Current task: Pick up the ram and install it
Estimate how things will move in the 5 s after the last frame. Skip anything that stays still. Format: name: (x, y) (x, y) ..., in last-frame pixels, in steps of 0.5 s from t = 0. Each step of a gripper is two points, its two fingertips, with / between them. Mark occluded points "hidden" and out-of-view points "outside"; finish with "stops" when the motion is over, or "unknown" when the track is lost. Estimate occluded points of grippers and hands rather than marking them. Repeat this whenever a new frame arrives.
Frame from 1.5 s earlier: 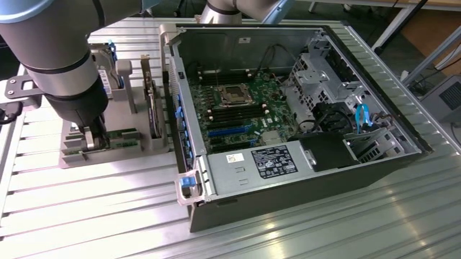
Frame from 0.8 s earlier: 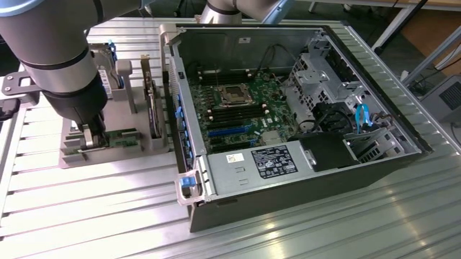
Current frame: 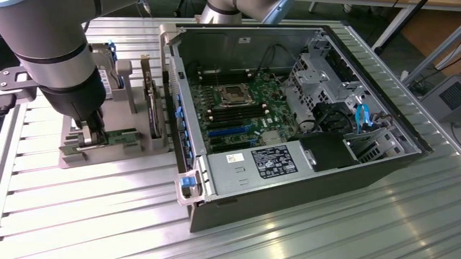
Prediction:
green RAM stick: (99, 143) (98, 142) (97, 141) (96, 139) (95, 138) (94, 136) (92, 133) (91, 131) (90, 130) (89, 128) (87, 125)
robot gripper: (102, 142)/(102, 140) (101, 141)/(101, 138) (100, 140)/(100, 137) (99, 138)/(99, 136) (98, 137)/(98, 134) (97, 135)/(97, 132) (96, 133)/(96, 130) (95, 131)/(95, 128) (94, 129)/(94, 126) (93, 127)/(93, 124) (92, 125)/(92, 122)

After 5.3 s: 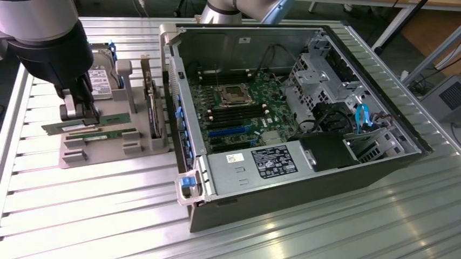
green RAM stick: (86, 124) (86, 121) (84, 119) (83, 117) (82, 114) (81, 112) (79, 110) (78, 108) (77, 106) (75, 103) (73, 100)
robot gripper: (91, 123)/(91, 120) (90, 121)/(90, 118) (89, 118)/(89, 116) (87, 116)/(87, 113) (86, 113)/(86, 111) (85, 111)/(85, 108) (84, 109)/(84, 106) (83, 107)/(83, 104) (82, 104)/(82, 101) (81, 101)/(81, 99) (79, 98)/(79, 95)

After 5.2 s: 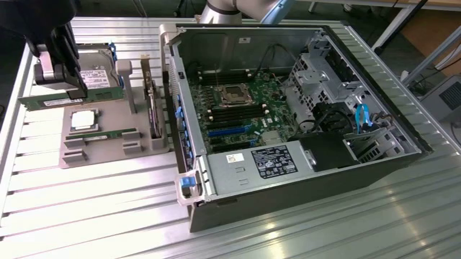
green RAM stick: (72, 99) (67, 90) (64, 84) (62, 80) (63, 76) (69, 70) (77, 68) (86, 68) (95, 68) (106, 67) (115, 66)
robot gripper: (78, 97)/(78, 94) (74, 88)/(74, 86) (70, 82)/(70, 79) (68, 78)/(68, 76) (70, 74)/(70, 71) (76, 67)/(76, 65) (84, 66)/(84, 63) (94, 66)/(94, 63) (103, 66)/(103, 63) (114, 65)/(114, 62) (122, 64)/(122, 61)

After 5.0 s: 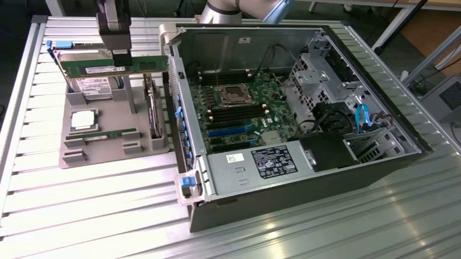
green RAM stick: (115, 66) (124, 66) (136, 65) (153, 65) (162, 64) (170, 63) (178, 63) (186, 63) (194, 63) (201, 62) (209, 62)
robot gripper: (122, 64)/(122, 61) (132, 64)/(132, 61) (145, 63)/(145, 60) (161, 63)/(160, 60) (171, 62)/(170, 59) (178, 62)/(176, 59) (186, 61)/(185, 58) (194, 61)/(193, 58) (202, 60)/(201, 58) (210, 60)/(208, 57) (218, 60)/(216, 57)

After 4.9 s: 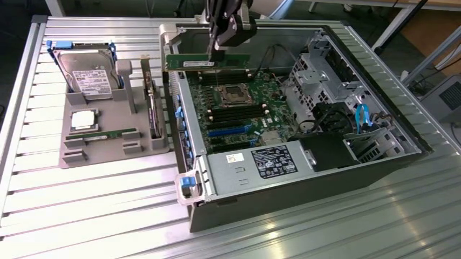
green RAM stick: (207, 62) (214, 61) (223, 61) (232, 61) (246, 61) (256, 61) (266, 61) (275, 62) (285, 62) (290, 63) (292, 63)
robot gripper: (216, 60)/(215, 57) (223, 60)/(222, 57) (232, 59)/(230, 57) (242, 59)/(240, 56) (255, 59)/(252, 56) (264, 59)/(262, 56) (274, 60)/(271, 57) (283, 60)/(280, 57) (292, 60)/(290, 57) (297, 61)/(295, 58) (299, 61)/(297, 58)

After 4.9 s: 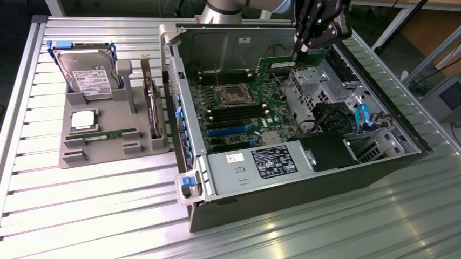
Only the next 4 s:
green RAM stick: (292, 63) (291, 63) (290, 63) (289, 63) (289, 63) (288, 63) (284, 65) (280, 69) (277, 72)
robot gripper: (299, 61)/(297, 58) (298, 61)/(296, 58) (297, 60)/(295, 58) (297, 61)/(295, 58) (296, 61)/(294, 58) (296, 61)/(293, 58) (292, 64)/(289, 61) (288, 67)/(285, 65) (285, 70)/(283, 67)

